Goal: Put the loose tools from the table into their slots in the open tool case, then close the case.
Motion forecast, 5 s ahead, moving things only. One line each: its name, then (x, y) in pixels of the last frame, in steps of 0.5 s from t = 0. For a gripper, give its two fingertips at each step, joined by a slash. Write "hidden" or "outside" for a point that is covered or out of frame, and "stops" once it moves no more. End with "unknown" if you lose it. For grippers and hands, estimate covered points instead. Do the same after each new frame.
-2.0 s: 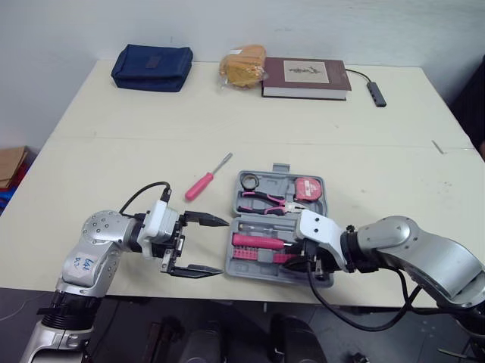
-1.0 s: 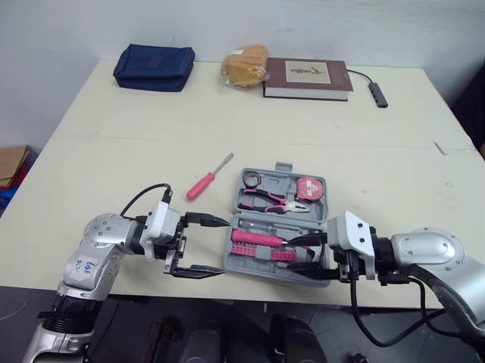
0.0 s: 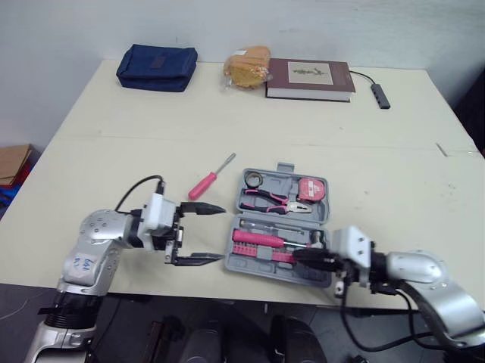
pink-handled screwdriver: (209, 179) (209, 180) (199, 182) (208, 179) (207, 180) (206, 172) (238, 211) (264, 251) (271, 260) (270, 263) (269, 266)
left gripper: (227, 211)/(225, 257) (107, 199)/(130, 222) (105, 192)/(131, 209) (177, 175)/(198, 193) (199, 175)/(222, 191) (202, 172)/(211, 180) (238, 206)/(233, 220) (261, 243)/(258, 258) (268, 253)/(266, 267) (270, 254)/(269, 264) (273, 254)/(272, 260)
right gripper: (293, 253)/(293, 256) (455, 222)/(420, 253) (483, 238)/(464, 270) (401, 199)/(368, 237) (362, 203)/(336, 245) (360, 210)/(333, 251) (372, 224)/(346, 266) (370, 248)/(349, 295) (371, 252)/(350, 299) (370, 250)/(349, 297) (368, 250)/(347, 295)

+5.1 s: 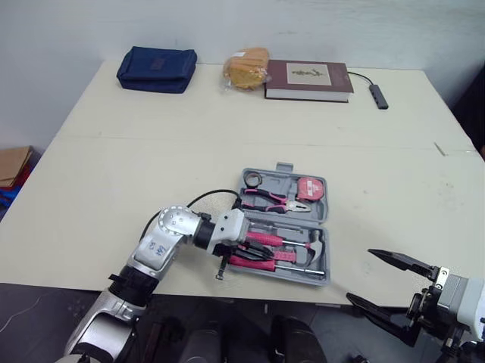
left gripper: (274, 254)/(272, 259) (274, 262)/(272, 265) (270, 262)/(268, 265) (233, 212)/(232, 215) (230, 203)/(229, 206) (238, 214)/(236, 217) (234, 215)/(232, 218) (226, 210)/(226, 214) (233, 203)/(231, 208) (240, 196)/(237, 202) (244, 193)/(241, 199)
right gripper: (368, 250)/(346, 295) (368, 250)/(346, 294) (372, 250)/(348, 291) (381, 224)/(355, 249) (353, 226)/(347, 232) (327, 222)/(326, 225) (314, 220)/(313, 224) (320, 217)/(318, 224) (319, 212)/(318, 218) (318, 207)/(318, 211) (314, 203)/(314, 207)

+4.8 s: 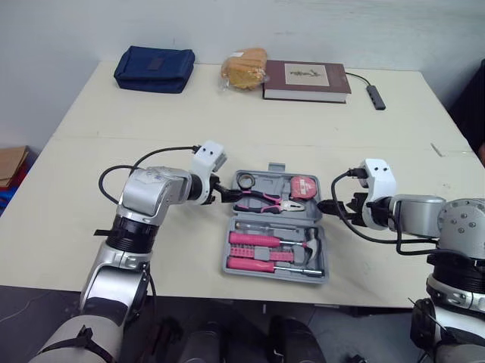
pink-handled screwdriver: (265, 267) (266, 267) (264, 262) (261, 251) hidden hidden hidden hidden hidden hidden hidden
pink-handled hammer: (274, 243) (275, 242) (273, 239) (271, 228) hidden hidden hidden hidden hidden hidden hidden
grey plastic tool case: (275, 227) (276, 226) (276, 221) (276, 210) (275, 223) (275, 233) (276, 234) (281, 230) (286, 225) (285, 222) (283, 220)
left gripper: (244, 192)/(241, 198) (244, 193)/(241, 201) (243, 190)/(238, 203) (239, 177)/(235, 197) (222, 178)/(226, 200) (210, 179)/(220, 199) (219, 178)/(222, 184) (237, 187)/(238, 190) (250, 197)/(250, 200) (241, 201)/(241, 204) (283, 208)/(282, 211)
right gripper: (318, 203)/(318, 207) (311, 201)/(311, 206) (314, 195)/(313, 203) (322, 192)/(319, 200) (339, 205)/(328, 219) (350, 223)/(335, 240) (333, 262)/(329, 268) (318, 262)/(316, 265) (311, 250)/(310, 253) (326, 235)/(325, 239) (327, 231)/(325, 235)

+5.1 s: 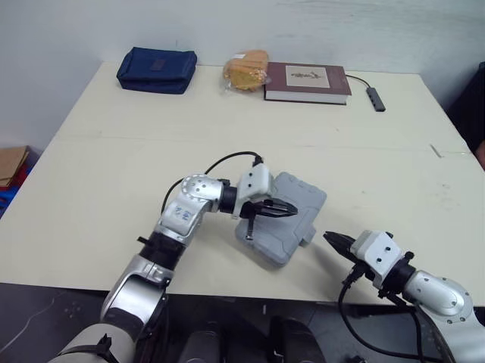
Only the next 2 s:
grey plastic tool case: (282, 219) (281, 219) (277, 220) (272, 220) (272, 220)
left gripper: (298, 209)/(297, 213) (300, 214)/(299, 217) (299, 215)/(298, 218) (283, 213)/(283, 216) (266, 210)/(265, 213)
right gripper: (325, 232)/(324, 235) (313, 232)/(312, 236) (303, 231)/(302, 234) (310, 233)/(309, 236) (327, 240)/(325, 243)

